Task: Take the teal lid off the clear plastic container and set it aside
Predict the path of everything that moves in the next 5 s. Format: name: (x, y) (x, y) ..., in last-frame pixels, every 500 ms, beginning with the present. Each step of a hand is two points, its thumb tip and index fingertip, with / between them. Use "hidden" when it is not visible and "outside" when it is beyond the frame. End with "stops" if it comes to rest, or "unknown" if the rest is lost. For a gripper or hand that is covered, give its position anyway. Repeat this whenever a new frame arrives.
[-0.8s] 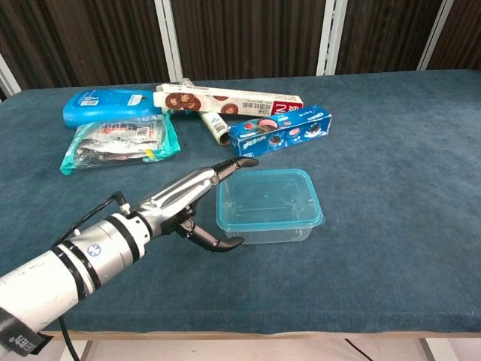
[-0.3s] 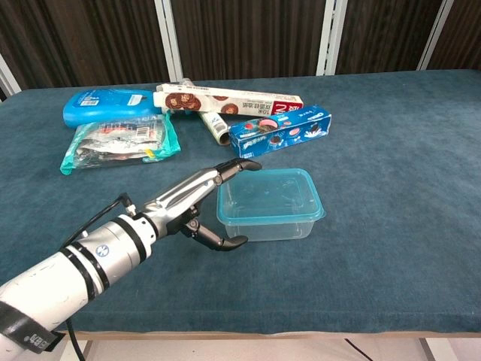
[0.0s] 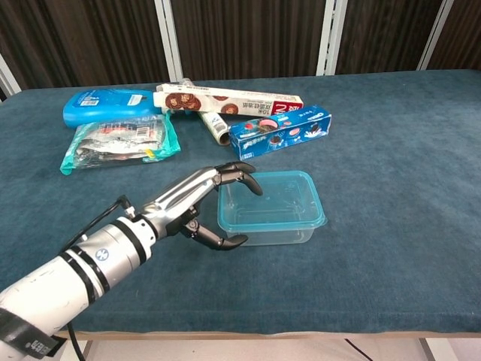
teal plastic lid: (271, 200) (271, 202) (269, 203) (268, 203) (268, 202) (267, 201) (266, 200) (263, 199) stops
clear plastic container: (270, 210) (271, 211) (268, 212) (268, 212) (268, 212) (267, 212) (266, 211) (263, 209) (260, 207) (261, 211) (262, 212)
right robot hand: outside (380, 229)/(337, 181) (329, 228)/(307, 205) (312, 229)/(298, 215) (314, 228)/(300, 214) (312, 224)/(302, 211) (310, 215)/(299, 202) (307, 211)/(293, 197) (293, 204)/(278, 189) (287, 208)/(274, 192) (285, 210)/(280, 200)

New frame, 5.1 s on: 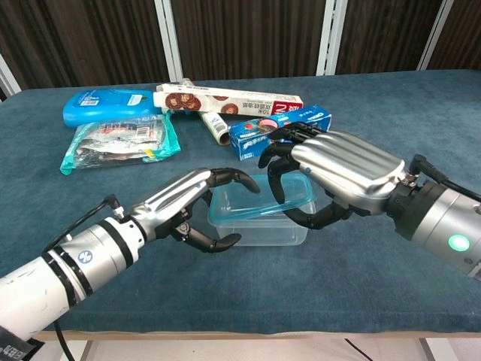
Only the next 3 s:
teal plastic lid: (261, 198) (268, 183) (297, 150) (373, 130) (406, 170) (424, 202) (422, 214)
clear plastic container: (262, 212) (267, 217) (266, 228) stops
left robot hand: (240, 236)/(259, 192) (235, 192)/(238, 111) (184, 171)/(189, 93) (104, 171)/(117, 96) (77, 183)/(91, 107) (49, 194)/(68, 118) (32, 201)/(57, 125)
right robot hand: (284, 210)/(281, 202) (280, 194)/(280, 185) (308, 141)/(307, 133) (385, 122)/(378, 107) (425, 177)/(394, 135) (462, 208)/(412, 153) (479, 206)/(426, 155)

